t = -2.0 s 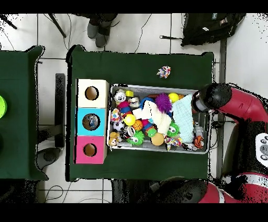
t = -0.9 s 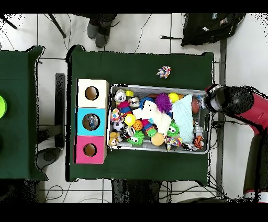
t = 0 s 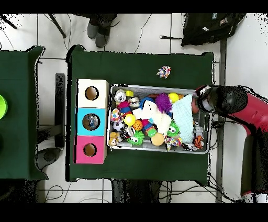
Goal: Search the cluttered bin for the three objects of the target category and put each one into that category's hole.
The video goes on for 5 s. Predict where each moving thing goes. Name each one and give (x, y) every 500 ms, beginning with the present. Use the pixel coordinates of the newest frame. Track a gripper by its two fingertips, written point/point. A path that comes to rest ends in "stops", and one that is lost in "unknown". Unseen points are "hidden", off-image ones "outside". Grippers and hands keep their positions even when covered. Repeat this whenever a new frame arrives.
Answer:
gripper: (203, 97)/(203, 97) (194, 101)/(194, 101) (189, 100)/(189, 100) (192, 99)/(192, 99) (201, 94)/(201, 94) (207, 90)/(212, 97) (207, 93)/(211, 100) (202, 97)/(207, 104) (198, 97)/(203, 103) stops

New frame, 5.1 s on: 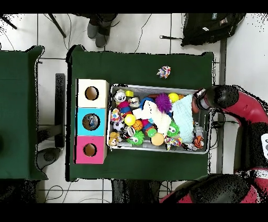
gripper: (198, 97)/(202, 104) (200, 98)/(205, 104) (200, 100)/(205, 106) (199, 103)/(205, 109) (199, 100)/(204, 106) (200, 100)/(204, 106) (203, 106)/(203, 106) (202, 109)/(202, 109) (205, 116)/(205, 116) (208, 123)/(208, 123) (208, 125)/(209, 127)

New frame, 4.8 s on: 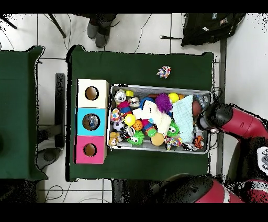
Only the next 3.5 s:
gripper: (209, 124)/(209, 124) (209, 120)/(213, 128) (208, 117)/(212, 125) (203, 116)/(207, 124) (202, 113)/(205, 121) (199, 113)/(203, 121) (200, 114)/(204, 122) (198, 112)/(202, 120)

